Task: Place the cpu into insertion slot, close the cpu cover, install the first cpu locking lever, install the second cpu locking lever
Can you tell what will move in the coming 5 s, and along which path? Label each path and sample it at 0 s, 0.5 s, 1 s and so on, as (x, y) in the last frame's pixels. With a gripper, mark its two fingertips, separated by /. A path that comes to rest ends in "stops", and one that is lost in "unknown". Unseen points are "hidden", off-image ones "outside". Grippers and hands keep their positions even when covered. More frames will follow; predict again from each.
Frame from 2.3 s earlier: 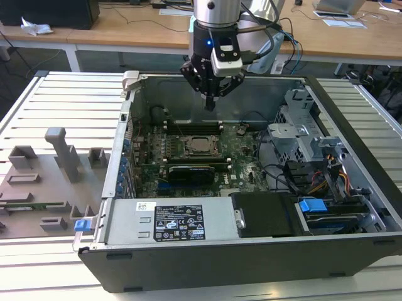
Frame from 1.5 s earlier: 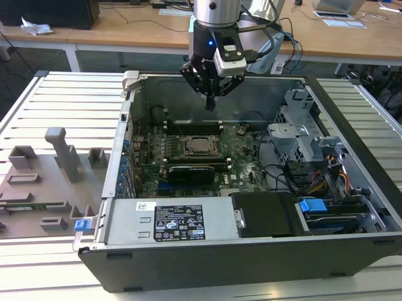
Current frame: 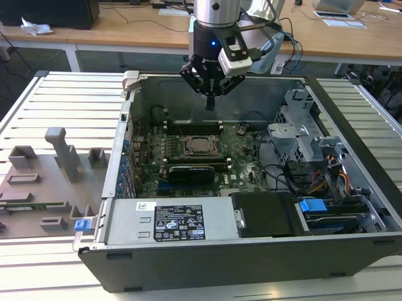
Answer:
gripper: (211, 109)/(210, 109) (211, 109)/(210, 109) (211, 109)/(210, 109) (211, 109)/(210, 109) (210, 109)/(210, 109) (205, 109)/(205, 109) (202, 109)/(202, 109) (199, 109)/(199, 109) (196, 109)/(196, 109) (195, 109)/(194, 109) (192, 109)/(192, 109)

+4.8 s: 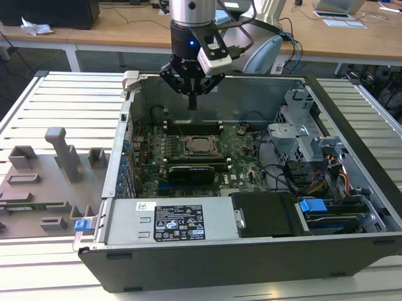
gripper: (193, 109)/(193, 109) (191, 109)/(191, 109) (188, 110)/(188, 110) (184, 110)/(184, 110) (180, 111)/(180, 111) (177, 111)/(177, 111) (173, 112)/(173, 112) (169, 112)/(169, 112) (165, 112)/(165, 112) (161, 113)/(161, 113) (158, 113)/(158, 113)

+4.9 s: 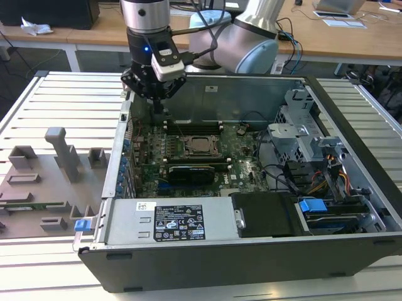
gripper: (159, 113)/(158, 113) (156, 113)/(156, 113) (153, 113)/(153, 113) (150, 113)/(149, 113) (147, 114)/(147, 113) (146, 114)/(146, 114) (150, 114)/(150, 114) (154, 114)/(154, 114) (157, 113)/(157, 113) (161, 113)/(161, 113) (164, 114)/(164, 114)

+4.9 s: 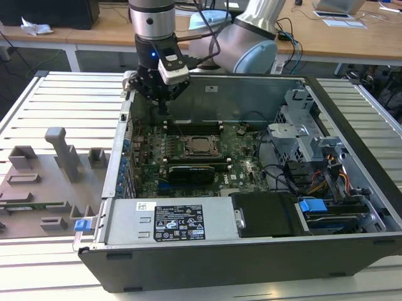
metal CPU locking lever: (178, 127) (178, 127) (179, 127) (181, 126) (184, 126) (187, 126) (192, 128) (196, 130) stops
gripper: (164, 114)/(164, 114) (166, 116)/(166, 116) (169, 119)/(169, 119) (174, 119)/(174, 119) (180, 119)/(180, 119) (184, 119)/(184, 119) (188, 120)/(188, 120) (192, 120)/(192, 120) (194, 120)/(194, 120) (196, 120)/(195, 120) (197, 121)/(197, 121)

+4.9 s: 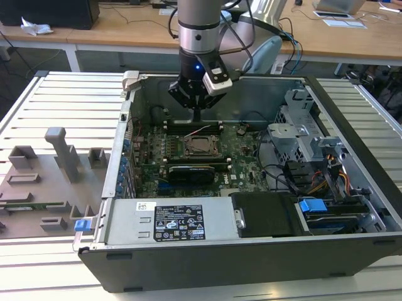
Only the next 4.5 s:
gripper: (197, 121)/(197, 121) (197, 122)/(197, 122) (197, 123)/(197, 123) (197, 125)/(197, 125) (197, 127)/(197, 127) (197, 129)/(197, 129) (196, 130)/(196, 130) (194, 130)/(194, 130) (195, 130)/(194, 130) (199, 131)/(199, 131)

